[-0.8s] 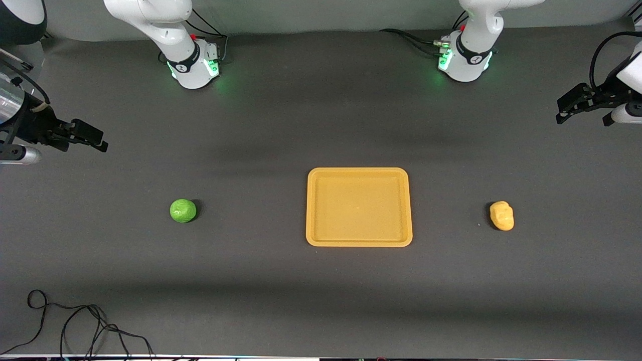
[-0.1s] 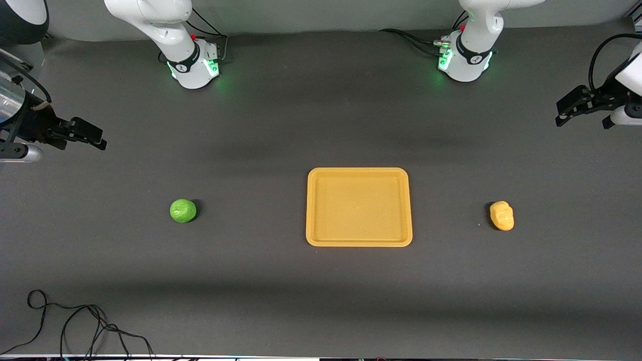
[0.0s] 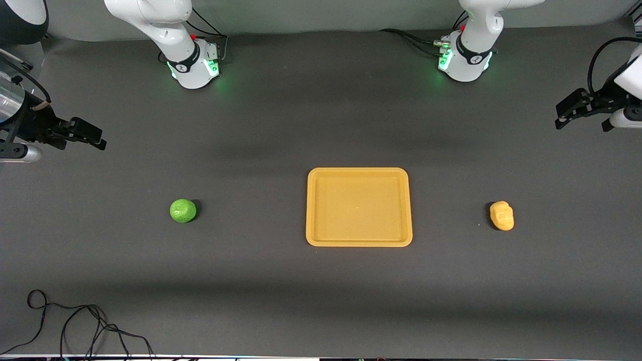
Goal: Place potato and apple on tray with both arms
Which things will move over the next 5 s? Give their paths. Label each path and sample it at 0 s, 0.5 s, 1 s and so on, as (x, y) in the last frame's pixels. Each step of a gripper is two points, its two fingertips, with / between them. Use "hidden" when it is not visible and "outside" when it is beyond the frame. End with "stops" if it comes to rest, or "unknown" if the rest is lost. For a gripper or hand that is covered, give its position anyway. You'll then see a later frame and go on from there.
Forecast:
green apple: (183, 211) (183, 211) (183, 211) (183, 211) (183, 211) (183, 211) (183, 211) (181, 211) (185, 212) (212, 212) (264, 207)
yellow potato: (502, 216) (502, 216) (502, 216) (502, 216) (502, 216) (502, 214) (468, 201) hidden hidden hidden hidden
robot's left gripper: (558, 126)/(602, 128) (542, 163)/(582, 165) (515, 197)/(549, 200) (493, 217)/(523, 220) (489, 217)/(516, 220) (492, 219)/(509, 221) (472, 206)/(491, 206) (408, 199)/(425, 196) (387, 196)/(403, 193) (382, 197)/(402, 193) (393, 195)/(423, 189)
robot's right gripper: (67, 146)/(103, 147) (66, 147)/(102, 147) (56, 146)/(94, 146) (60, 141)/(97, 141) (86, 165)/(120, 164) (132, 193)/(161, 192) (157, 195)/(183, 194) (168, 203)/(192, 201) (177, 208)/(195, 208) (179, 207)/(197, 209) (227, 198)/(246, 199)

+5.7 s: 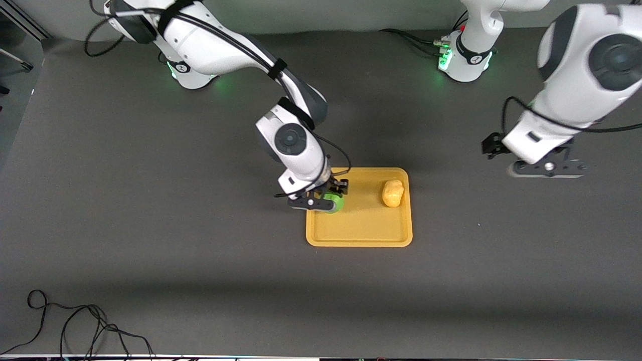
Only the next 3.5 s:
robot's left gripper: (493, 155)/(534, 155) (531, 146)/(572, 148) (536, 119)/(578, 120) (535, 124)/(576, 125) (536, 131)/(577, 131) stops
robot's right gripper: (322, 193)/(340, 195) (330, 196)/(347, 198) (323, 197)/(350, 201) (248, 209)/(278, 213) (150, 182)/(182, 187) (78, 170)/(112, 174) (55, 149)/(88, 153) (52, 153)/(87, 157)

